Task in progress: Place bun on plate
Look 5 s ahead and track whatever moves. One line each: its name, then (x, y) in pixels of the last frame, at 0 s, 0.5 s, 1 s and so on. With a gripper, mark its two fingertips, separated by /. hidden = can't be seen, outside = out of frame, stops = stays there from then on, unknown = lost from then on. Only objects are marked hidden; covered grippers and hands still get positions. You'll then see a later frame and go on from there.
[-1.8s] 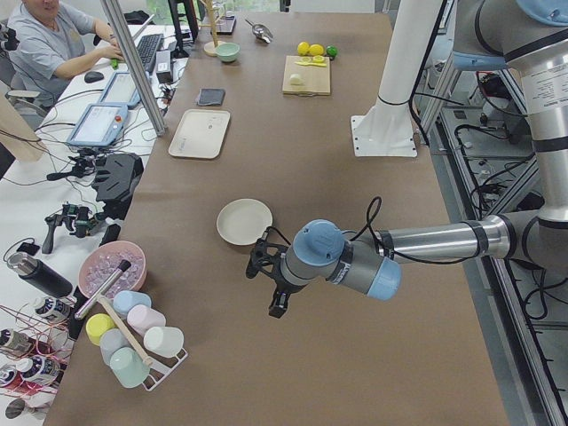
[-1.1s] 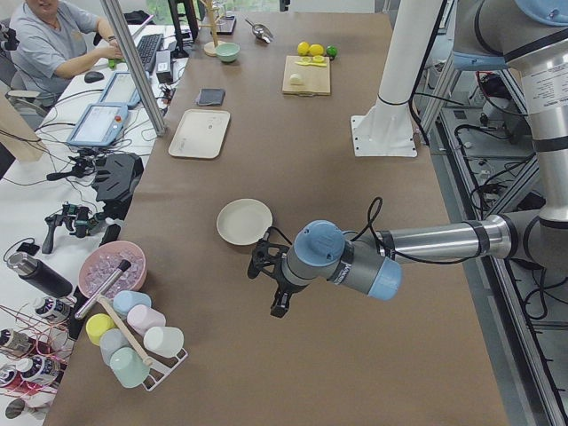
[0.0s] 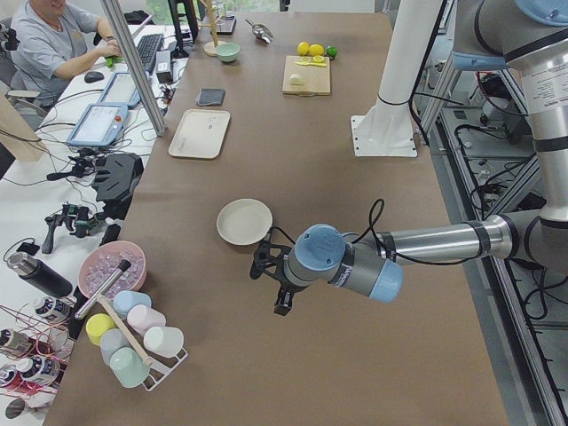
round cream plate: (244, 222) (244, 222) (244, 222) (244, 222) (244, 222) (244, 222) (244, 222) (244, 222) (243, 211) (242, 198) (243, 173)
robot's left gripper: (278, 305)/(287, 273) (281, 301)/(290, 269) (284, 298)/(293, 266) (282, 295)/(291, 264) (282, 292)/(292, 261) (261, 286)/(271, 257) (237, 261)/(247, 238) (237, 257)/(246, 237) (243, 252)/(247, 241) (244, 238)/(244, 237) (241, 192)/(241, 191)
robot's right gripper: (287, 12)/(285, 4) (290, 13)/(288, 6) (290, 13)/(288, 7) (293, 14)/(290, 7) (294, 14)/(290, 8) (294, 16)/(290, 10) (294, 17)/(291, 11) (295, 18)/(291, 12) (296, 18)/(292, 13) (294, 18)/(290, 13) (289, 23)/(287, 18)

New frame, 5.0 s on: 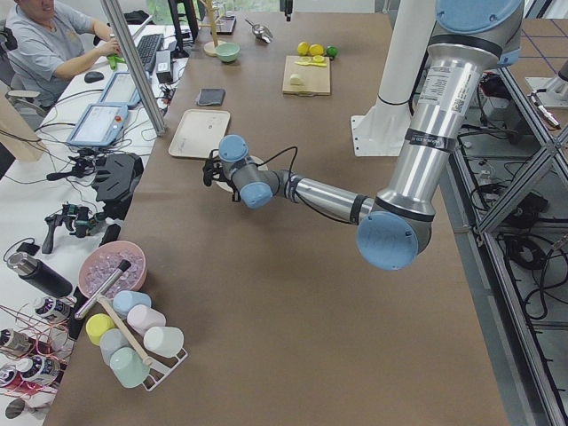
round cream plate: (242, 175) (256, 154) (270, 134) (275, 129) stops
small pale bun: (296, 79) (296, 79) (296, 79) (296, 79) (296, 79) (296, 79) (293, 85) (286, 96) (279, 108) (278, 116) (279, 122)
robot's left gripper: (239, 196)/(240, 195) (261, 154)/(261, 153) (276, 146)/(276, 145) (278, 144)/(278, 143) (279, 144)/(279, 143) (279, 145)/(278, 142) (279, 147)/(278, 132) (283, 151)/(282, 135) (290, 177)/(290, 158) (289, 195)/(290, 175) (288, 197)/(289, 177)
robot's right gripper: (289, 22)/(287, 17) (292, 40)/(291, 34) (295, 62)/(294, 55) (295, 77)/(295, 69) (294, 82)/(294, 73) (294, 83)/(294, 76) (294, 82)/(294, 80) (285, 85)/(285, 84) (275, 106)/(275, 104) (275, 123)/(275, 120) (277, 127)/(277, 123)

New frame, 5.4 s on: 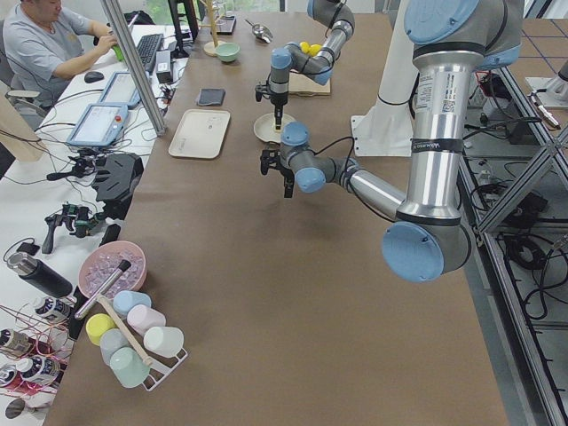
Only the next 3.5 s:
robot's left gripper: (287, 197)/(289, 177) (287, 196)/(288, 176) (285, 196)/(286, 176) (275, 220)/(280, 198) (264, 268)/(274, 242) (267, 294)/(276, 264) (267, 290)/(273, 259) (262, 286)/(268, 255)
robot's right gripper: (277, 129)/(277, 124) (276, 130)/(277, 121) (267, 105)/(268, 95) (265, 54)/(265, 47) (274, 24)/(273, 17) (286, 12)/(284, 5) stops

